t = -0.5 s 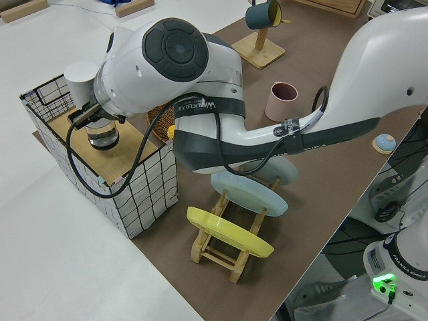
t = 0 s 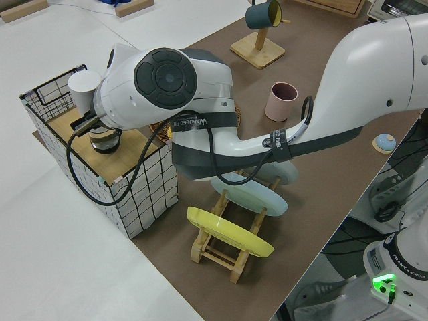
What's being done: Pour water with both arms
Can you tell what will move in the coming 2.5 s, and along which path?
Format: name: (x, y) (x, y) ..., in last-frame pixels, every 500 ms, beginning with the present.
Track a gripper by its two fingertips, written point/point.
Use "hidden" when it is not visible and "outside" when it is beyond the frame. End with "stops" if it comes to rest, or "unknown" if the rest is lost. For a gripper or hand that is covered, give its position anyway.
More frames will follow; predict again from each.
robot's left gripper: (107, 111)/(83, 125) (112, 105)/(76, 126) (126, 111)/(90, 132) (153, 102)/(116, 123) (207, 57)/(177, 75) (257, 27)/(233, 40)

